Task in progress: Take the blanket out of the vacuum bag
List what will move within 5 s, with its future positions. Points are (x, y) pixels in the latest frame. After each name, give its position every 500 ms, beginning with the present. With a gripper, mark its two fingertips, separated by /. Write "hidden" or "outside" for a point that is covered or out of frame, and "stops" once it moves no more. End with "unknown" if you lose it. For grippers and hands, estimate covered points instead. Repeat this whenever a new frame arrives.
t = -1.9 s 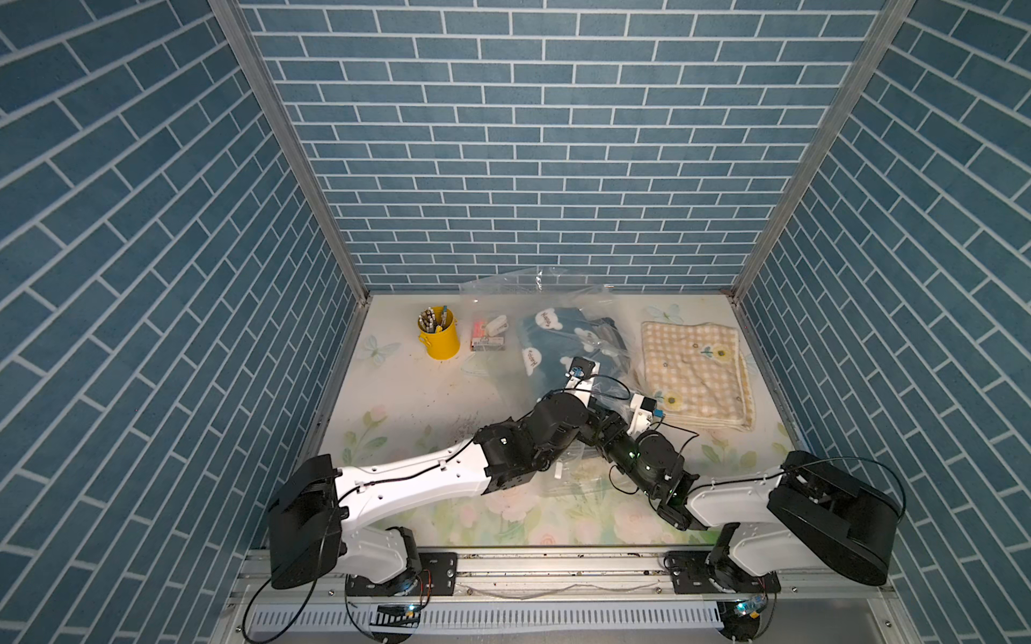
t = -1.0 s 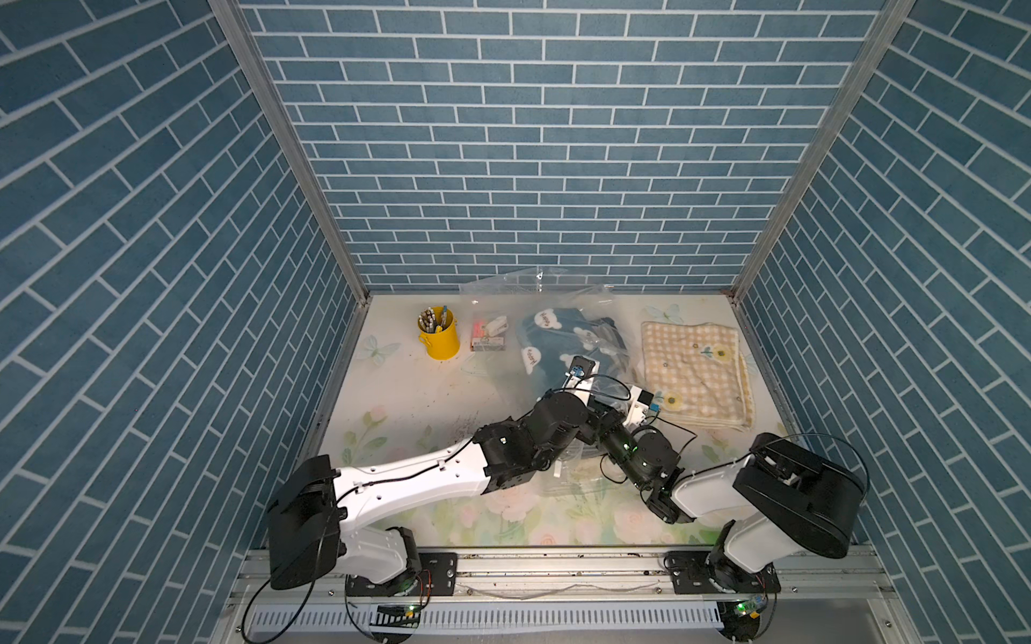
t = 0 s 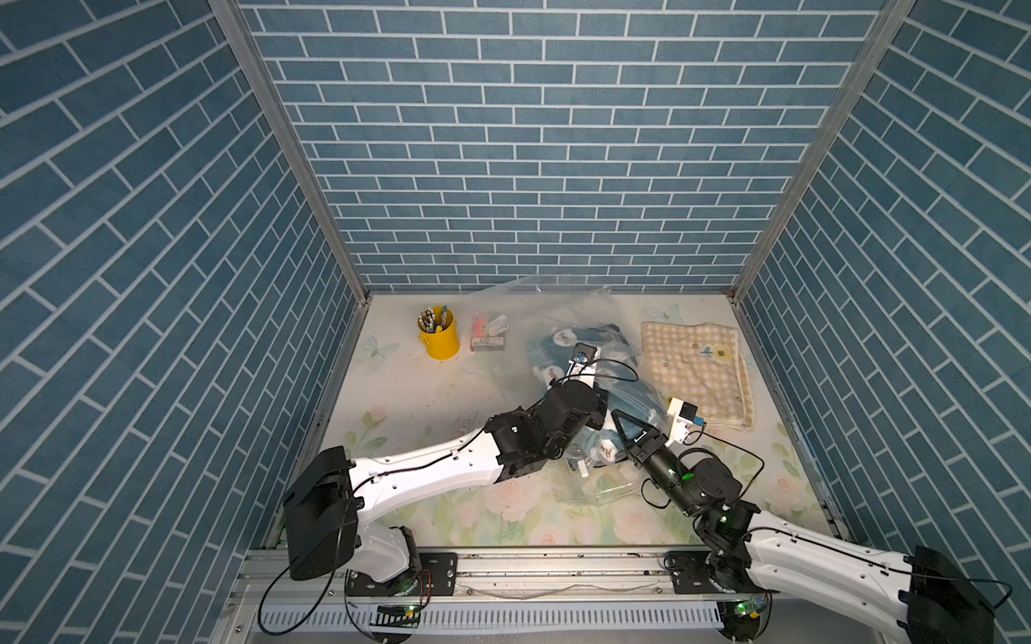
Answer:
teal bear-print blanket: (594, 391) (601, 401) (609, 419) (625, 419) (638, 377) (638, 303) (699, 274) (701, 314) (699, 329) (697, 337) (708, 307)
left gripper: (603, 407)/(606, 414) (599, 406)/(603, 412) (594, 406)/(598, 412) (592, 401)/(595, 408) (590, 398)/(593, 404) (585, 402)/(588, 409) (570, 415)/(574, 422) (566, 414)/(569, 421) stops
right gripper: (611, 414)/(617, 411) (611, 422)/(617, 419) (612, 431)/(617, 428) (619, 414)/(624, 411) (628, 353)/(633, 348) (659, 238)/(664, 233) (725, 237)/(730, 233) (726, 278)/(731, 274) (715, 291)/(720, 288) (714, 297)/(719, 292) (721, 276)/(726, 272)

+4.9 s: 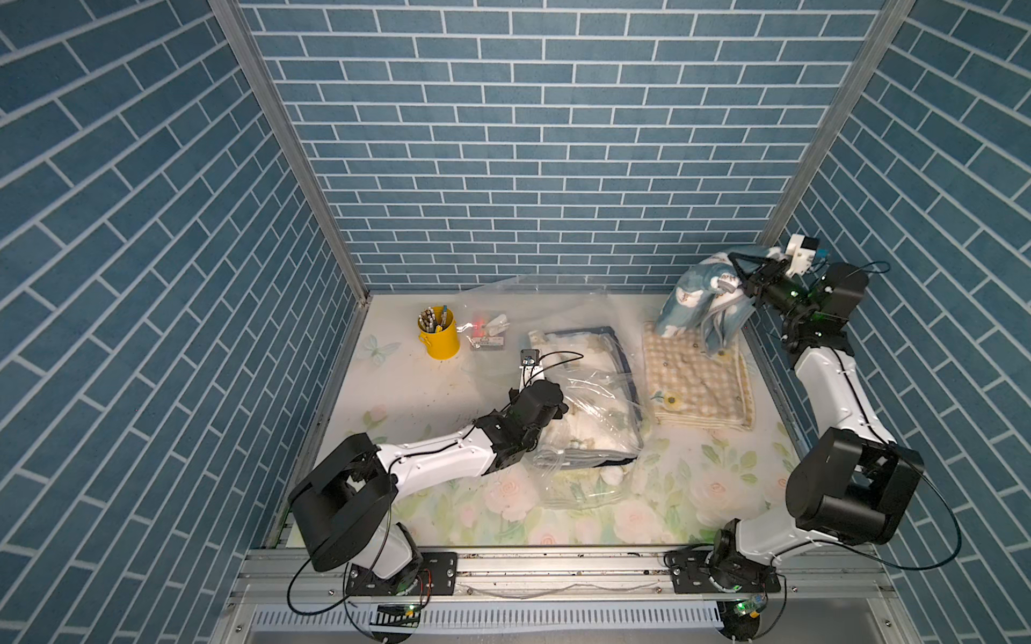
teal bear-print blanket: (712, 298) (690, 344) (681, 361) (681, 361) (677, 357) (673, 356) (672, 361) stops
left gripper: (562, 407)/(565, 414) (559, 410)/(562, 416) (556, 411)/(559, 417) (554, 411)/(558, 417) (553, 411)/(556, 417) (560, 391)/(562, 406) (553, 372)/(553, 401) (541, 356)/(541, 392) (607, 362)/(604, 388) (650, 373)/(645, 393) (646, 372)/(640, 393)
right gripper: (727, 256)/(731, 253) (701, 355)/(706, 351) (692, 384)/(697, 379) (672, 402)/(683, 397) (666, 391)/(674, 387) (661, 393)/(669, 388) (678, 394)/(686, 386) (714, 372)/(720, 361) (720, 353)/(725, 344) (717, 340)/(722, 333) (705, 338)/(712, 331)

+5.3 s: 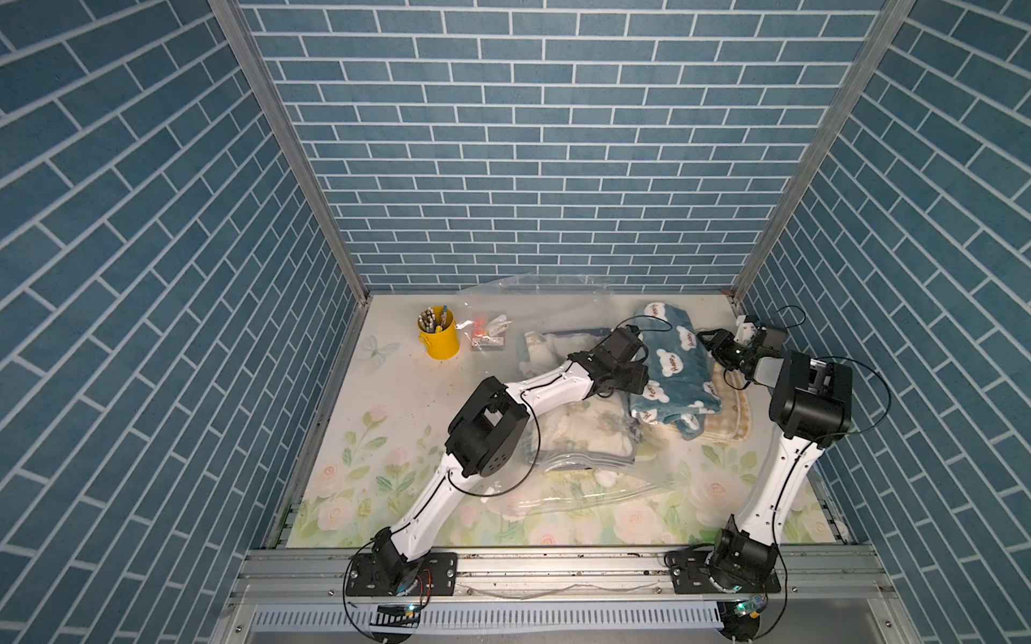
right gripper: (698, 336)/(706, 330) (699, 336)/(706, 332) (703, 330)/(710, 322) (704, 340)/(710, 333) (703, 344)/(709, 338) (702, 346)/(707, 341) (708, 342)/(712, 337) (725, 331)/(728, 326) (738, 330)/(743, 324) (737, 348)/(743, 337) (713, 399)/(720, 388)

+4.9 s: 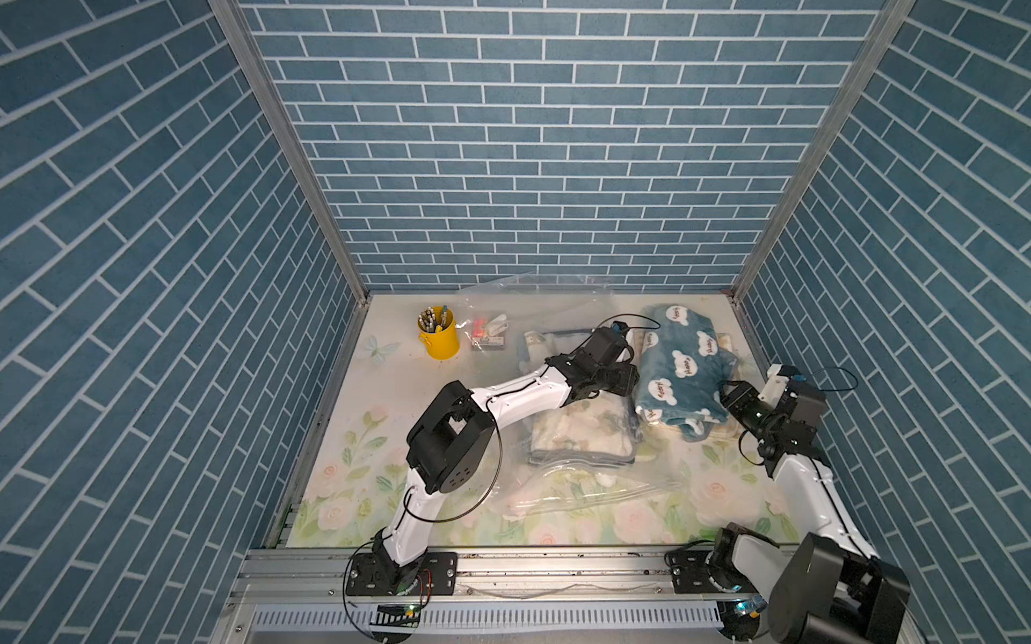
left gripper: (636, 377)/(630, 396) (657, 416)/(647, 437) (662, 412)/(651, 432) (657, 418)/(647, 438) (652, 419)/(643, 437) (656, 417)/(646, 436) (659, 417)/(649, 435) (665, 393)/(658, 407) (664, 376)/(658, 387) (649, 391)/(643, 402) (638, 407)/(633, 419)
right gripper: (719, 393)/(725, 382) (686, 428)/(693, 422) (683, 434)/(690, 429) (688, 434)/(694, 430) (699, 429)/(705, 423) (706, 420)/(712, 412) (706, 420)/(712, 412) (713, 410)/(720, 401) (721, 401)/(729, 392) (720, 409)/(727, 401) (715, 402)/(721, 397)

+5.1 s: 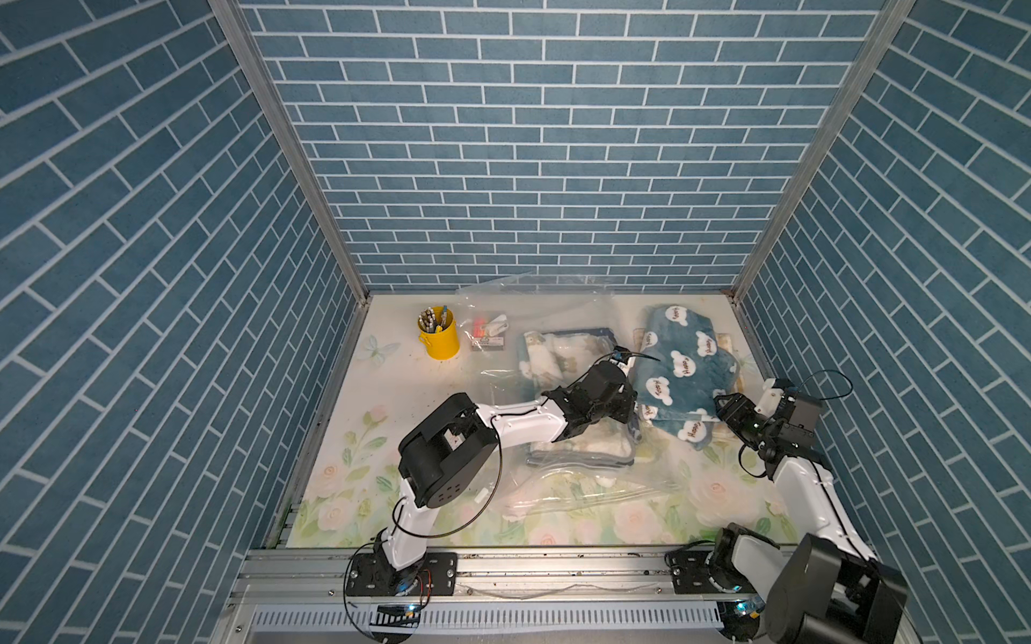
left gripper: (636, 409)/(631, 422) (636, 406)/(631, 422) (622, 395)/(616, 415) (607, 385)/(601, 409) (606, 390)/(599, 414) (606, 391)/(599, 415) (628, 388)/(618, 410) (669, 384)/(653, 404) (651, 398)/(640, 417) stops
right gripper: (714, 401)/(720, 396) (714, 401)/(720, 396) (713, 401)/(718, 396) (712, 401)/(717, 396) (706, 422)/(712, 417) (702, 441)/(708, 434) (707, 424)/(713, 416) (726, 392)/(733, 382) (736, 358)/(746, 352) (724, 356)/(734, 348) (726, 358)/(735, 351)

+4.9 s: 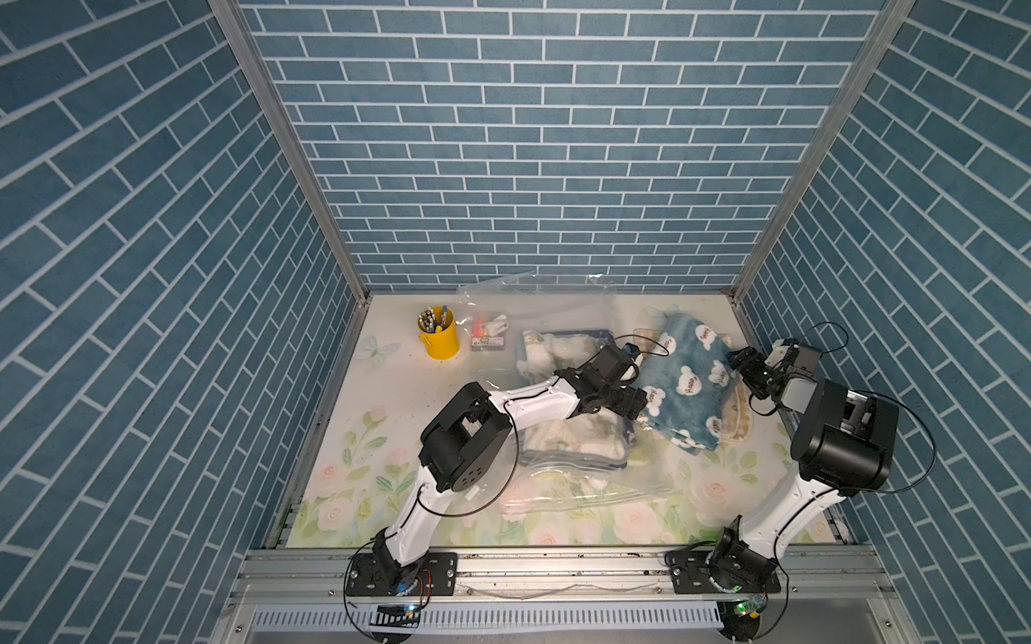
teal bear-print blanket: (685, 380) (684, 380) (683, 380) (683, 378) (691, 372) (703, 363) (685, 372) stops
left gripper: (646, 399)/(635, 419) (640, 402)/(631, 417) (638, 404)/(631, 417) (638, 404)/(631, 415) (649, 401)/(643, 412) (666, 404)/(658, 417) (644, 407)/(639, 418) stops
right gripper: (727, 357)/(736, 349) (722, 362)/(729, 356) (722, 365)/(727, 361) (727, 348)/(731, 343) (728, 330)/(733, 325) (735, 313)/(740, 308) (717, 330)/(723, 325) (727, 351)/(733, 341) (708, 388)/(716, 380) (698, 410)/(705, 404) (692, 426)/(698, 421)

